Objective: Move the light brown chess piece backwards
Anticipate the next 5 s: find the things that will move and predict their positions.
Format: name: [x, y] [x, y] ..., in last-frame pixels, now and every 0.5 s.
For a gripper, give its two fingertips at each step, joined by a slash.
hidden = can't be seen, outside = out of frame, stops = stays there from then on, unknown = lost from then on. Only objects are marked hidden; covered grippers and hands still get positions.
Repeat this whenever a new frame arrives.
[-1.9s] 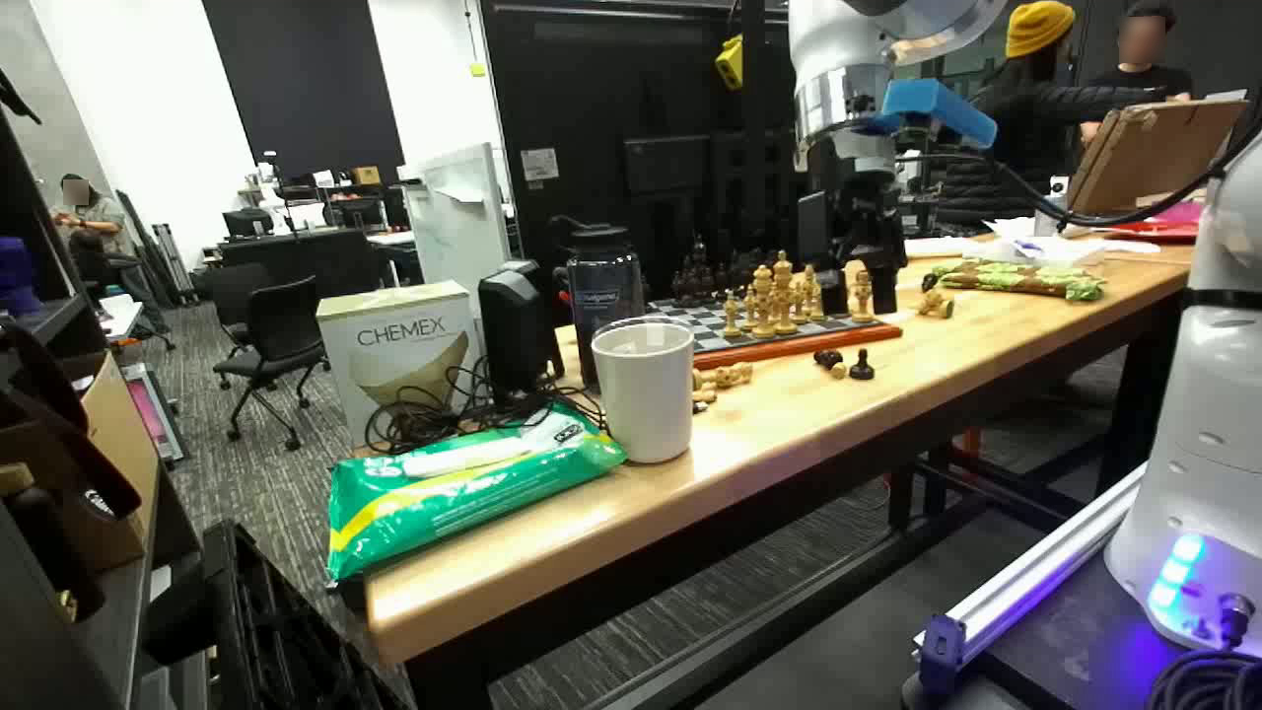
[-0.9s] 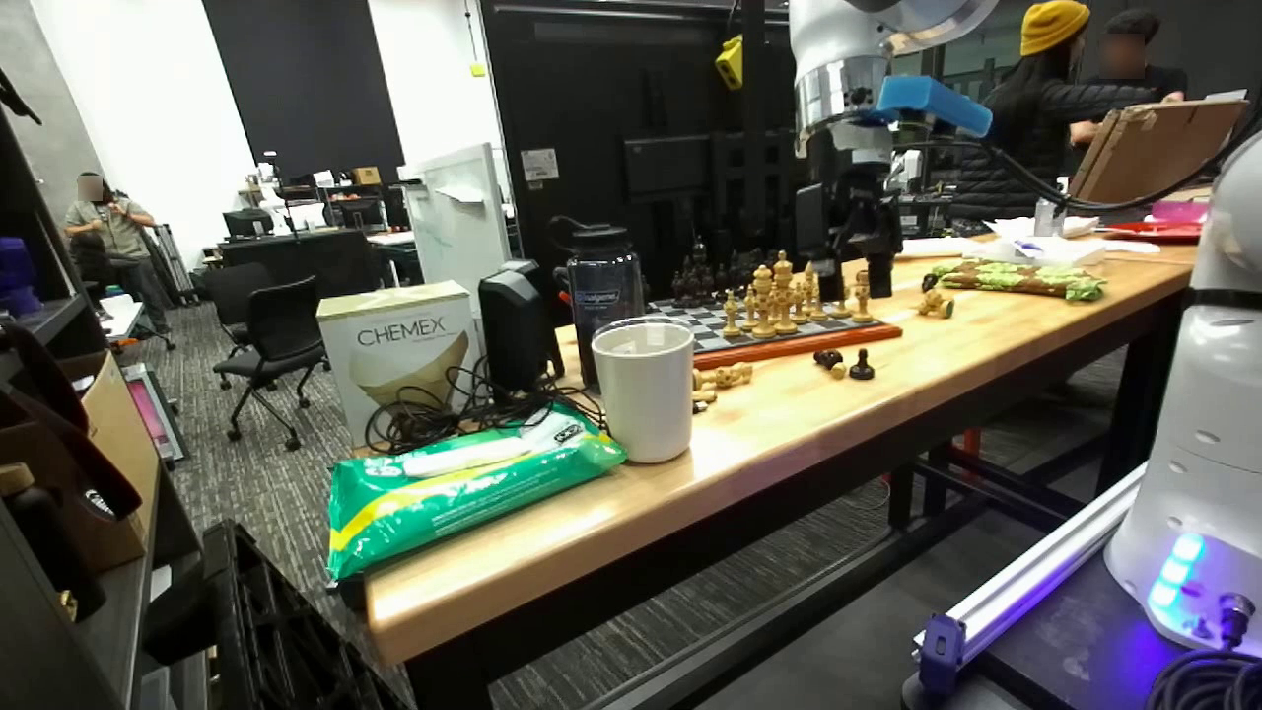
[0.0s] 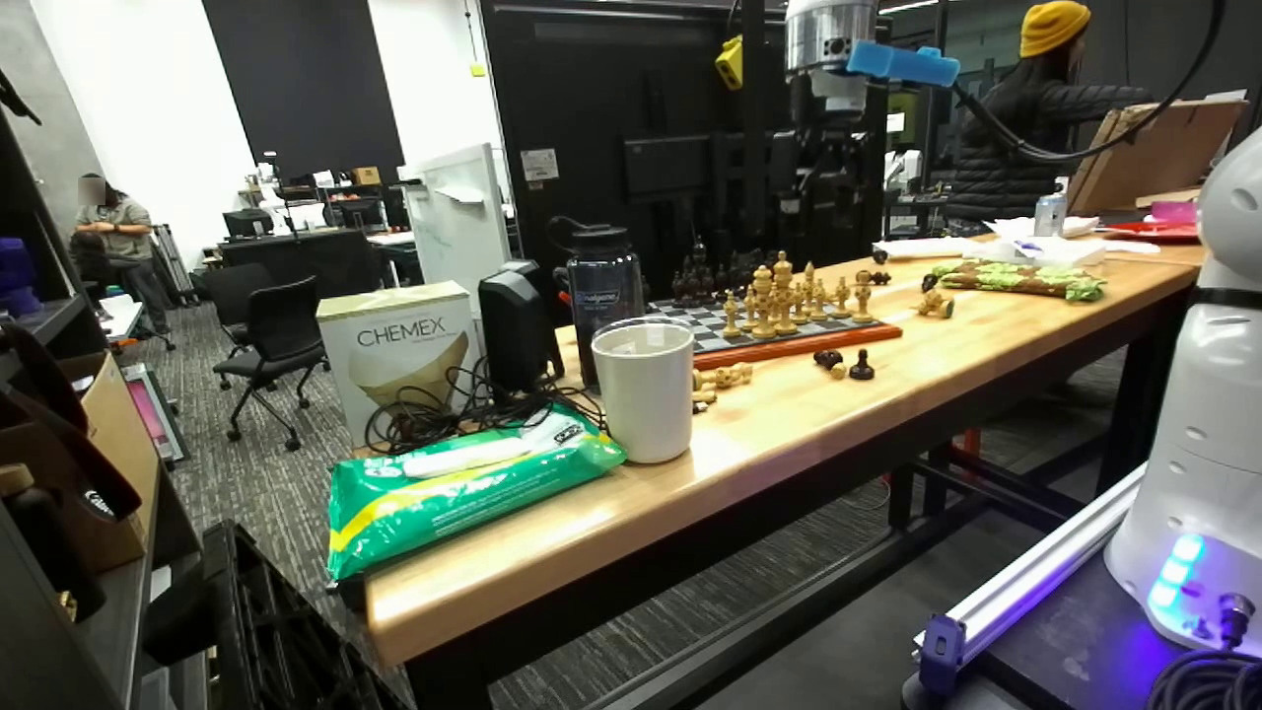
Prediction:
gripper: [840, 231]/[797, 239] [849, 216]/[804, 222] [845, 201]/[799, 204] [844, 207]/[797, 211] [840, 223]/[794, 226] [837, 235]/[792, 240] [837, 244]/[791, 249] [834, 256]/[790, 262] [829, 267]/[793, 272] [817, 279]/[806, 280] [811, 268]/[802, 269]

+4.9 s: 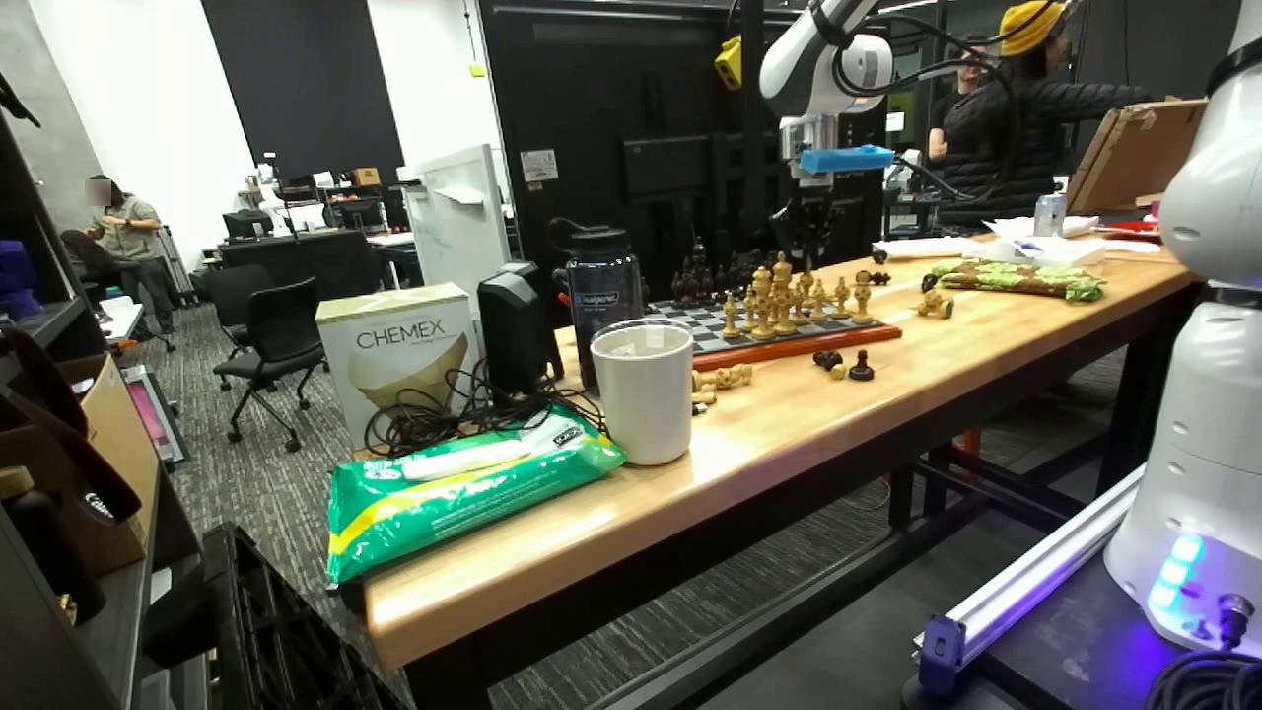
light brown chess piece: [807, 284] [805, 251] [812, 244] [821, 247] [824, 267] [822, 281] [818, 291] stops
gripper: [812, 271]/[803, 273] [808, 239]/[800, 240] [817, 221]/[809, 223] [828, 232]/[819, 234] [831, 253]/[823, 254] [827, 265]/[819, 266] [823, 276]/[814, 277] [820, 285]/[812, 287] [820, 289]/[809, 291] [828, 281]/[797, 288] [828, 271]/[789, 279]

